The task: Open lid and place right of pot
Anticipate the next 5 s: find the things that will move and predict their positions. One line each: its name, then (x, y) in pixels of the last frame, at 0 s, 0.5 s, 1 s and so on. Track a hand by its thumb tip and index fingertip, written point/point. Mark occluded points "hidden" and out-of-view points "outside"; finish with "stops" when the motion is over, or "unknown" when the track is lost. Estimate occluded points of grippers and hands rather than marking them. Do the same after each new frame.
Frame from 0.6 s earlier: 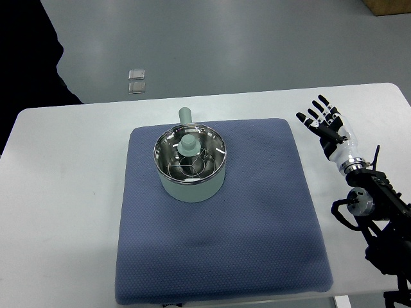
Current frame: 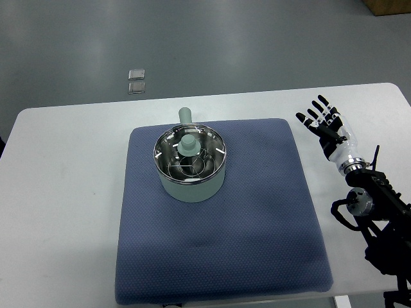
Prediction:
white and black robot hand: (298, 115)/(320, 97) (299, 106)/(321, 86) (297, 95)/(319, 70) (255, 92)/(256, 44) (218, 116)/(184, 70) (200, 135)/(150, 108) (194, 144)/(152, 131) (198, 148)/(165, 140) (199, 147)/(171, 141) (197, 145)/(176, 141) (197, 143)/(178, 141)

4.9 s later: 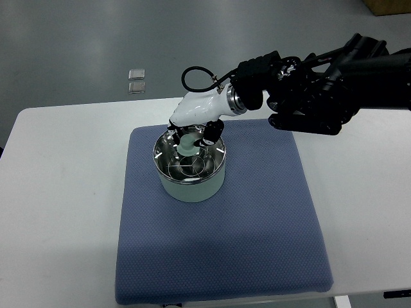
glass lid with green knob: (189, 153) (192, 148) (195, 144) (217, 134) (261, 126) (267, 157) (263, 170) (260, 173) stops
white and black robot hand: (196, 144)/(177, 142) (199, 139)/(180, 137) (202, 134)/(184, 132) (226, 124)/(207, 122) (270, 117)/(251, 114) (276, 149)/(258, 146) (272, 163)/(255, 159) (280, 163)/(250, 146) (289, 145)/(265, 121) (296, 116)/(293, 90) (302, 93)/(315, 65)

